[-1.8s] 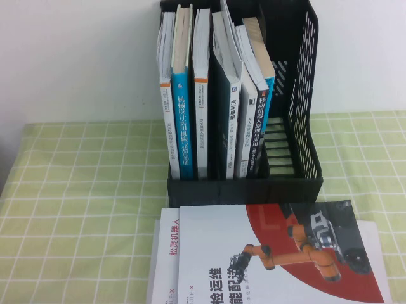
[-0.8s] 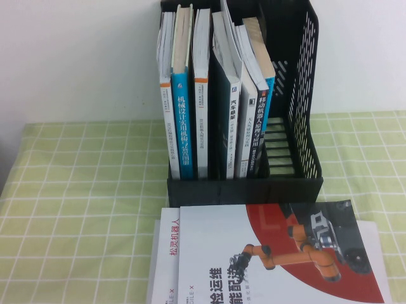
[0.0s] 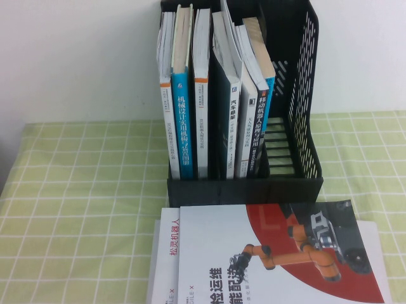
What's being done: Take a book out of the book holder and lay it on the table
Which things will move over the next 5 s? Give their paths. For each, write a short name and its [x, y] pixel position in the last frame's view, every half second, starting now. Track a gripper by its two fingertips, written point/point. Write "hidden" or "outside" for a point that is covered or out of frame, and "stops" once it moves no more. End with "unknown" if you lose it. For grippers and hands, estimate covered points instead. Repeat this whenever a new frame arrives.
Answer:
white book with bold black title: [228, 94] [228, 94] [228, 94] [228, 94] [228, 94] [228, 94] [228, 94] [223, 94] [214, 94] [212, 94] [208, 94]
thin white book: [244, 101] [244, 101] [244, 101] [244, 101] [244, 101] [244, 101] [244, 101] [243, 101] [241, 101] [237, 101] [225, 101]
black-spined book: [254, 100] [254, 100] [254, 100] [254, 100] [254, 100] [254, 100] [254, 100] [254, 100] [252, 100] [247, 100] [235, 100]
robot's left gripper: outside outside outside outside [21, 170]/[21, 170] [159, 129]/[159, 129] [264, 38]/[264, 38] [279, 52]/[279, 52] [252, 60]/[252, 60] stops
robot's right gripper: outside outside outside outside outside [388, 163]/[388, 163] [327, 136]/[332, 134] [295, 114]/[309, 109] [275, 112]/[295, 101] [252, 101]/[271, 89] [233, 105]/[250, 94]

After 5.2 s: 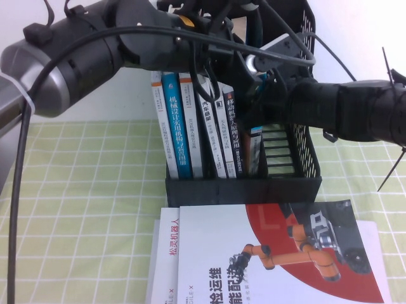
blue and grey paperback book: [250, 94] [252, 85] [259, 22] [274, 122] [295, 211] [287, 234] [270, 254] [263, 266] stops
white book with bold black title: [206, 94] [206, 94] [216, 94] stops
thin white book: [220, 101] [221, 101] [232, 101] stops
black-spined book: [230, 100] [232, 100] [242, 100] stops
robot's left gripper: [250, 61]/[250, 61] [249, 60]/[249, 60] [220, 39]/[220, 39] [151, 35]/[151, 35] [102, 171]/[103, 171] [67, 237]/[67, 237] [38, 243]/[38, 243] [24, 243]/[25, 243] [25, 218]/[26, 218] outside outside
robot's right gripper: [231, 105]/[245, 96] [239, 85]/[250, 79] outside outside [348, 207]/[343, 180] [285, 210]/[286, 190] [238, 267]/[239, 243] outside/[225, 265] outside/[237, 261] [338, 202]/[338, 202] [353, 276]/[353, 276]

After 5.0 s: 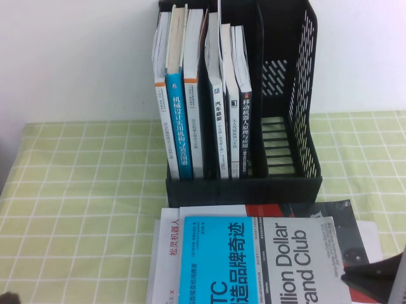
robot's left gripper: outside [27, 290]/[27, 290] [27, 290]/[27, 290] outside outside outside outside stops
robot's right gripper: [353, 276]/[353, 276] [348, 283]/[348, 283] [348, 284]/[348, 284] [347, 285]/[347, 285] [347, 286]/[347, 286] [347, 286]/[347, 286] [347, 286]/[347, 286] [347, 286]/[347, 286] [373, 287]/[373, 287] outside outside

